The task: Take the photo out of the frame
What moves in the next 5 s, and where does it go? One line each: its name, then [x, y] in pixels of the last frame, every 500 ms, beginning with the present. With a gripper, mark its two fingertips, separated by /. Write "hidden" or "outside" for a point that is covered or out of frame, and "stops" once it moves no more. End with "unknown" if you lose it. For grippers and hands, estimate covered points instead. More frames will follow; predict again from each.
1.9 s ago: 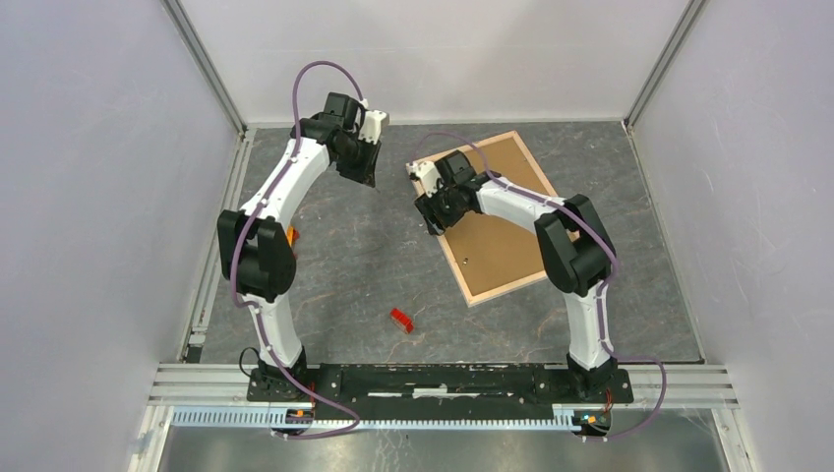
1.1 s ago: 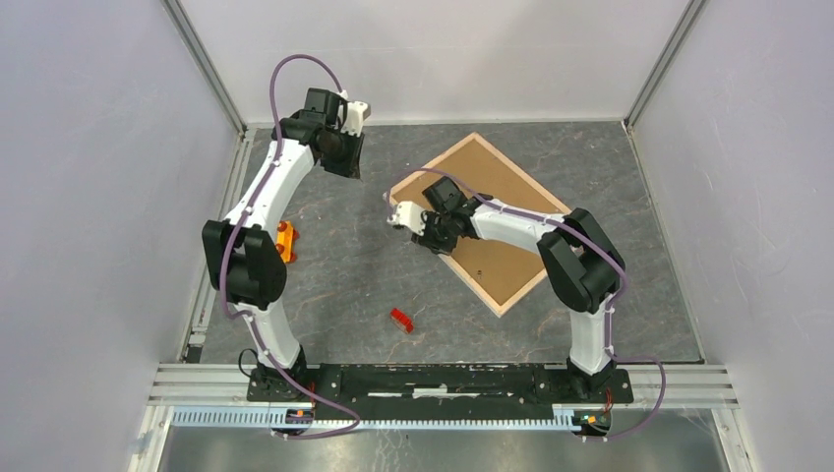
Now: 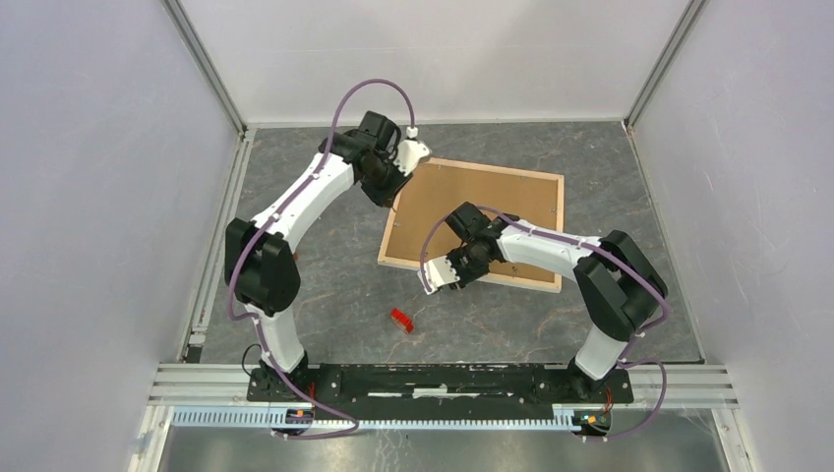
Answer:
thin screwdriver: [388, 203] [392, 214] [391, 212] [389, 214] [388, 218] [395, 220] [401, 222] [391, 215] [385, 219] [389, 223] [392, 222]
robot's left gripper: [387, 201]/[391, 204] [393, 212]/[396, 217] [395, 206]/[397, 210] [391, 214]/[394, 218] [392, 217]/[394, 221] [394, 220]/[398, 224] [406, 225]/[411, 227] [386, 211]/[391, 212] [382, 223]/[386, 225] [387, 223]/[391, 225] [390, 221]/[394, 223]
robot's right gripper: [465, 278]/[460, 270] [464, 278]/[460, 271] [464, 278]/[460, 271] [464, 278]/[460, 271] [464, 278]/[460, 271] [464, 278]/[460, 271] [464, 278]/[461, 271] [481, 265]/[482, 246] [508, 237]/[528, 216] [543, 232]/[570, 222] [550, 238]/[575, 232]

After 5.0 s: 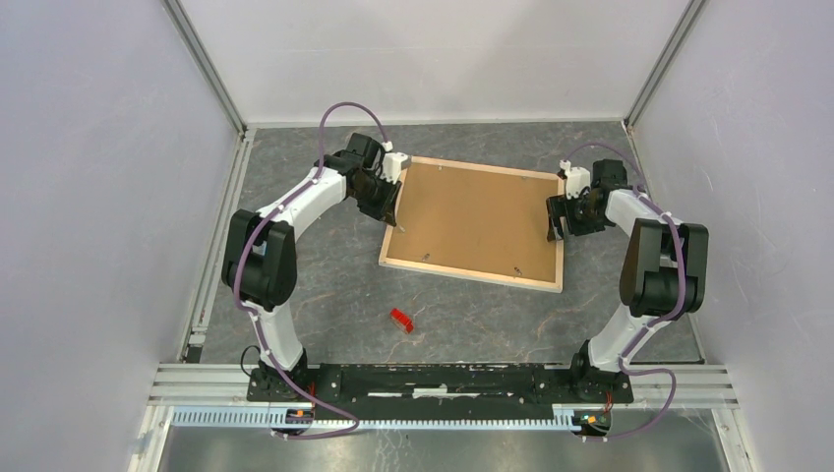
wooden picture frame: [477, 222] [477, 222] [477, 222] [477, 217] [482, 220] [496, 222] stops
thin screwdriver: [392, 222] [396, 217] [399, 204] [395, 207] [388, 212] [382, 215] [371, 206] [362, 197] stops
robot's left gripper: [390, 221]/[394, 223] [393, 216]/[397, 218] [397, 202]/[401, 204] [395, 206]/[399, 208] [385, 210]/[389, 212] [380, 214]/[384, 216] [370, 204]/[374, 205] [359, 194]/[364, 195] stops
robot's right gripper: [550, 238]/[575, 232] [550, 239]/[575, 234] [551, 239]/[571, 236] [554, 232]/[562, 230] [562, 218]/[568, 213] [570, 190]/[575, 181] [511, 183]/[526, 162] [443, 228]/[456, 210] [421, 255]/[432, 237] [425, 257]/[427, 246] [450, 283]/[447, 272]

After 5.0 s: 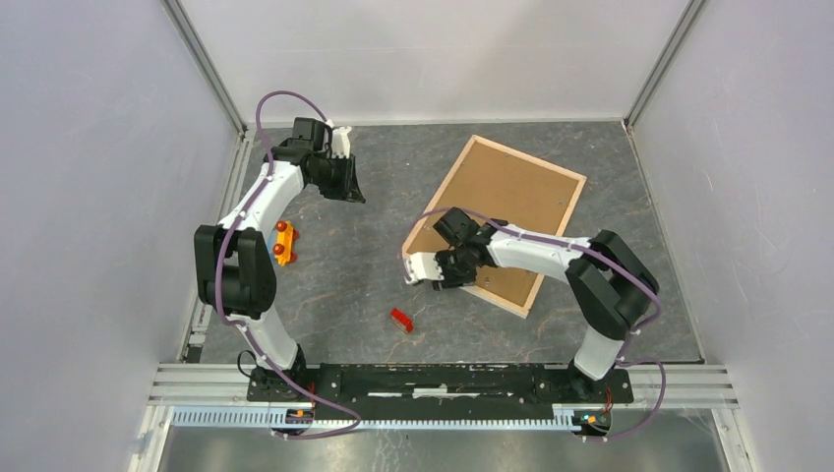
wooden picture frame: [496, 220] [491, 223] [491, 223] [488, 223] [472, 226] [472, 229] [483, 230] [479, 230] stops
thin screwdriver: [361, 200] [369, 202] [397, 216] [397, 209] [391, 215] [397, 234] [399, 239] [406, 241] [413, 243] [410, 245] [407, 249]
robot's left gripper: [357, 199]/[362, 199] [361, 199]/[365, 199] [400, 219]/[403, 222] [397, 203]/[401, 207] [396, 209]/[399, 214] [400, 238]/[402, 243] [402, 232]/[404, 236] [420, 238]/[422, 242] [421, 243]/[422, 248] [412, 242]/[413, 247] [409, 247]/[410, 252]
robot's right gripper: [454, 286]/[450, 275] [483, 294]/[478, 280] [527, 231]/[544, 215] [543, 235]/[560, 230] [526, 230]/[532, 229] [524, 230]/[529, 229] [551, 233]/[556, 234] [549, 232]/[553, 233] [531, 239]/[540, 243] stops

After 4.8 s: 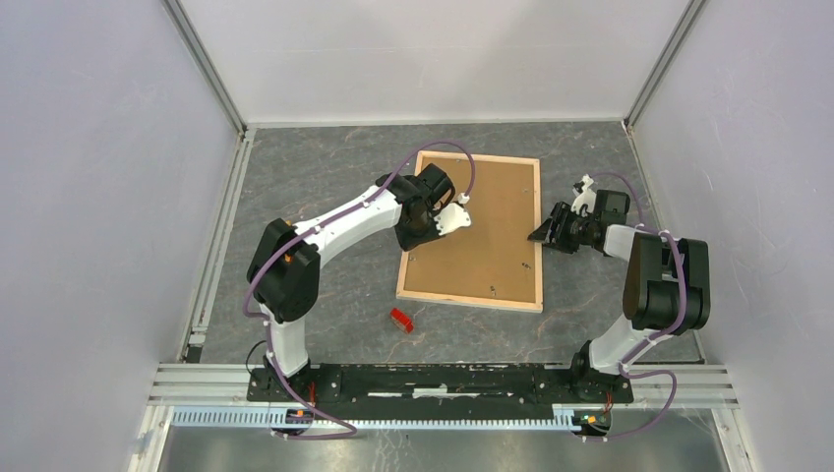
thin screwdriver: [407, 246] [408, 255] [408, 255] [408, 252] [408, 250] [411, 251] [417, 251] [409, 229] [396, 199] [403, 181] [408, 175]
robot's left gripper: [409, 244]/[410, 249] [409, 255]/[410, 260] [411, 255]/[412, 260] [408, 251]/[410, 256] [410, 248]/[411, 253] [412, 252]/[413, 257] [418, 250]/[420, 255] [425, 241]/[427, 246] [394, 193]/[398, 197] [402, 183]/[406, 187] [410, 172]/[414, 175]

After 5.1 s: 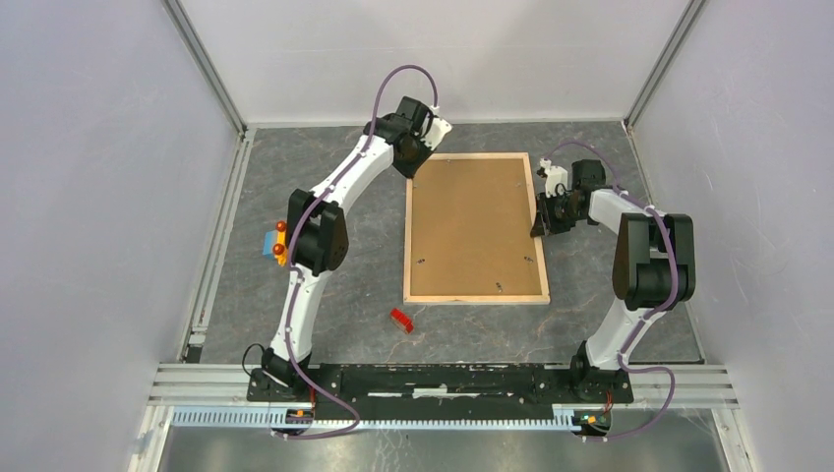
wooden picture frame: [473, 228] [473, 228] [473, 228] [473, 228] [473, 228] [473, 228] [473, 228] [473, 228] [473, 228] [474, 228] [495, 235]
robot's left gripper: [410, 172]/[413, 175] [411, 173]/[414, 176] [409, 177]/[412, 181] [412, 183]/[415, 186] [416, 186]/[419, 189] [419, 188]/[423, 191] [411, 187]/[414, 191] [410, 183]/[414, 186] [416, 181]/[420, 184] [415, 176]/[419, 179] [394, 181]/[398, 184]
robot's right gripper: [534, 234]/[539, 233] [534, 234]/[539, 233] [534, 234]/[539, 233] [534, 234]/[539, 233] [534, 234]/[539, 233] [533, 234]/[542, 232] [530, 234]/[547, 229] [530, 234]/[546, 229] [529, 234]/[544, 229] [537, 231]/[541, 229] [567, 207]/[568, 206]

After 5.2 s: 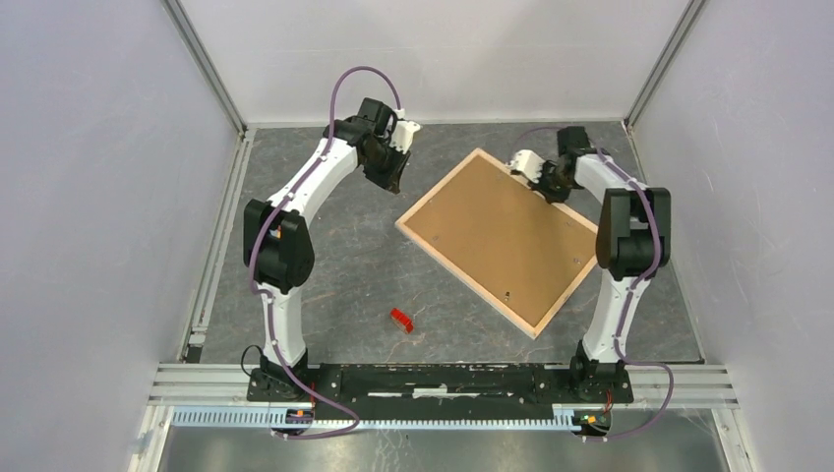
wooden picture frame: [503, 237] [477, 244] stops
thin screwdriver: [395, 189] [387, 205] [382, 215] [380, 222] [380, 223] [380, 223] [383, 226] stops
robot's left gripper: [394, 189]/[398, 191] [387, 203]/[391, 206] [374, 220]/[377, 223] [377, 222]/[380, 226] [378, 221]/[381, 225] [380, 222]/[383, 226] [383, 225]/[385, 229] [386, 222]/[388, 226] stops
robot's right gripper: [548, 198]/[549, 197] [502, 190]/[508, 174] [505, 216]/[520, 187] [546, 234]/[572, 220] [556, 238]/[583, 233] [558, 242]/[584, 238] stops

